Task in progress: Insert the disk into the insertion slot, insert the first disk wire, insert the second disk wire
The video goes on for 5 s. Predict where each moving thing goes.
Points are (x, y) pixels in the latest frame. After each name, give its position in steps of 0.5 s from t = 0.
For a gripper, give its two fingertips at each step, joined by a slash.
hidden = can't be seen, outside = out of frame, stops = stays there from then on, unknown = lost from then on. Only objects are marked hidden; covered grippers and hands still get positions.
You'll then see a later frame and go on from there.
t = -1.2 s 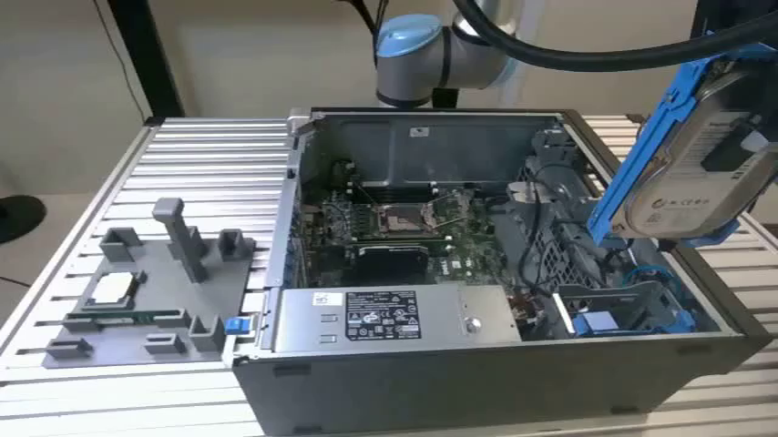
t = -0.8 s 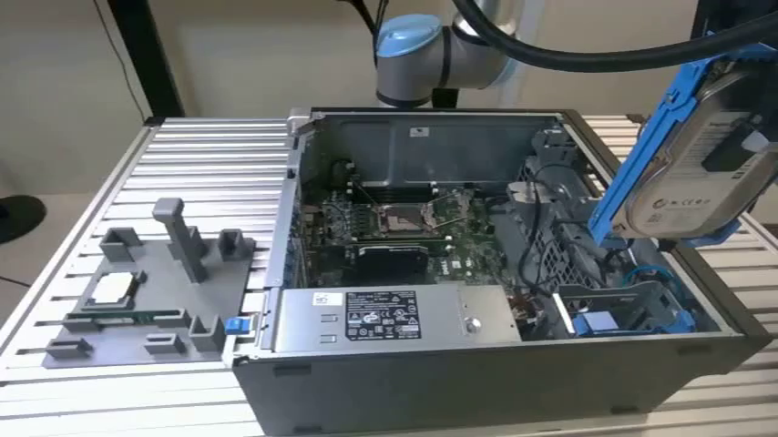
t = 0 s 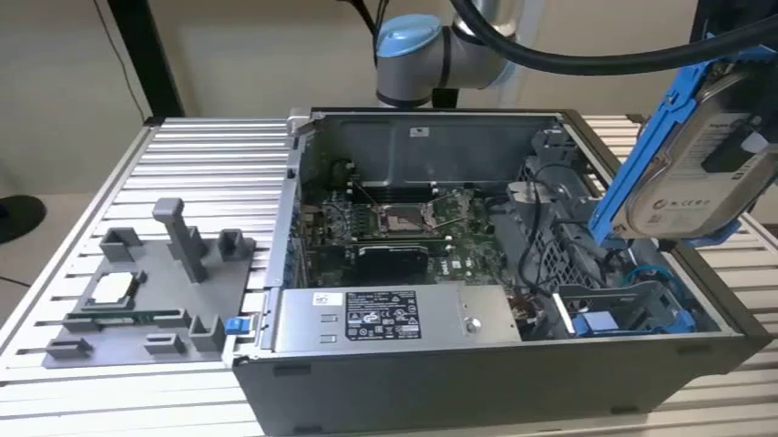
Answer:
hard disk in blue caddy: (694, 149) (688, 157) (683, 165) (677, 173) (671, 182) (666, 193) (661, 204) (656, 214) (651, 224) (647, 233) (647, 233)
gripper: (706, 159)/(706, 159) (703, 165)/(703, 165) (697, 174)/(697, 174) (690, 184)/(690, 184) (685, 193)/(685, 193) (681, 203)/(681, 203) (677, 212)/(677, 212) (673, 221)/(673, 221) (668, 229)/(668, 229) (664, 236)/(664, 236) (663, 238)/(663, 238)

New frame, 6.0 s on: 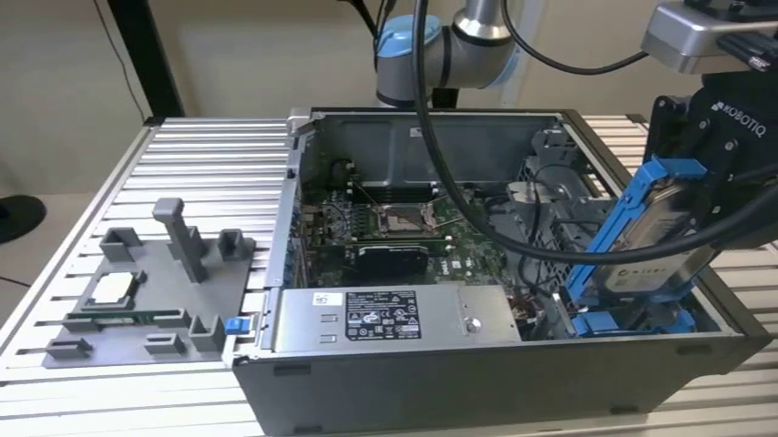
hard disk in blue caddy: (646, 235) (642, 241) (639, 246) (635, 252) (632, 258) (629, 263) (626, 268) (602, 315) (599, 322) stops
gripper: (662, 240)/(662, 240) (659, 243)/(659, 243) (654, 250)/(654, 250) (654, 254)/(654, 254) (649, 259)/(649, 259) (644, 266)/(644, 266) (641, 271)/(641, 271) (627, 218)/(686, 296) (634, 203)/(696, 281) (617, 195)/(674, 269) (604, 186)/(657, 254)

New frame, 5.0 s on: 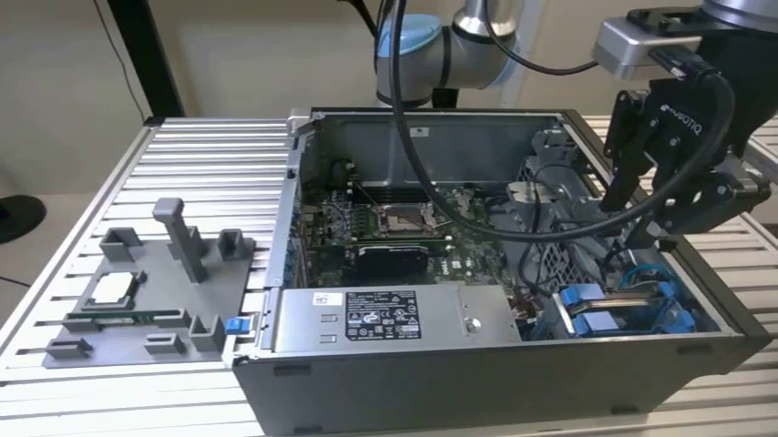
gripper: (604, 186)/(657, 254) (598, 187)/(652, 252) (615, 231)/(615, 231) (612, 232)/(612, 232) (611, 231)/(611, 231) (612, 230)/(612, 230) (616, 229)/(616, 229) stops

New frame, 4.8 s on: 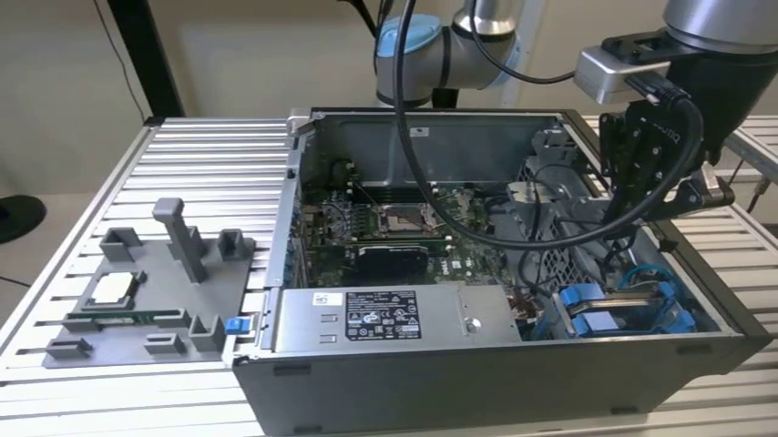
black disk cable: (587, 223) (589, 225) (590, 228) (592, 231) (591, 234) (590, 237) (593, 239) (599, 240) (604, 242) stops
gripper: (618, 229)/(618, 229) (622, 233)/(622, 233) (625, 238)/(625, 238) (628, 244)/(628, 244) (629, 251)/(629, 251) (630, 259)/(630, 259) (633, 265)/(633, 265) (643, 273)/(643, 273) (653, 278)/(653, 278) stops

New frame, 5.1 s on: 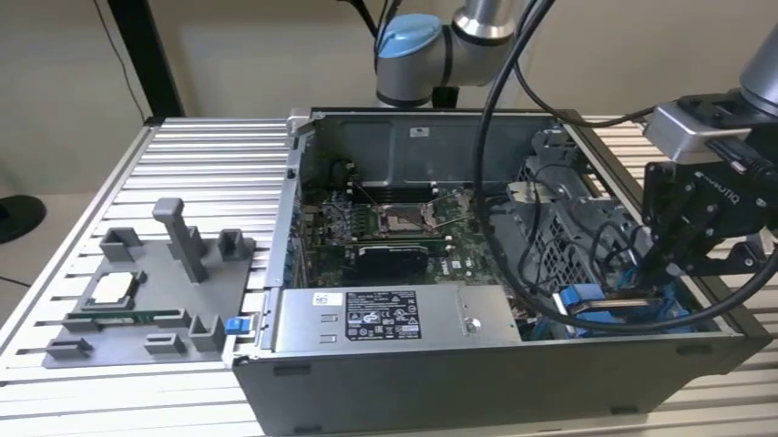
gripper: (654, 277)/(654, 277) (650, 277)/(650, 277) (649, 278)/(649, 278) (647, 280)/(647, 280) (648, 281)/(648, 281) (647, 284)/(647, 284) (644, 288)/(644, 288) (640, 291)/(640, 291) (640, 288)/(640, 288) (645, 280)/(645, 280) (647, 276)/(647, 276)

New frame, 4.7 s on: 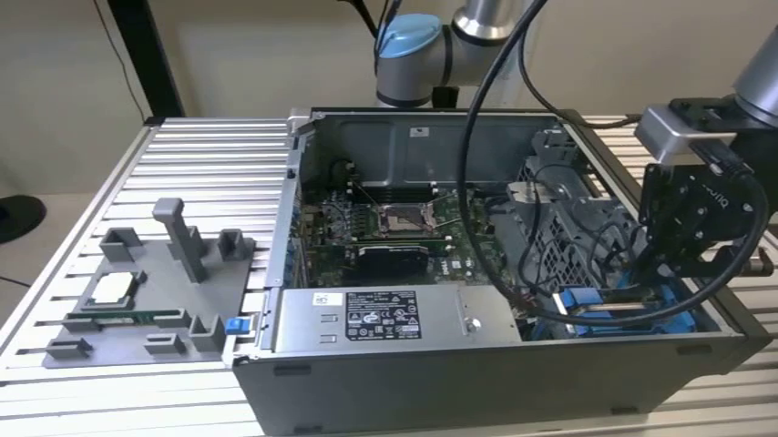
gripper: (647, 277)/(647, 277) (643, 263)/(657, 284) (635, 229)/(684, 301) (638, 225)/(686, 297) (641, 221)/(689, 293) (643, 216)/(690, 289) (647, 224)/(680, 276) (652, 253)/(652, 253) (649, 254)/(649, 254) (646, 258)/(646, 258) (643, 262)/(643, 262)

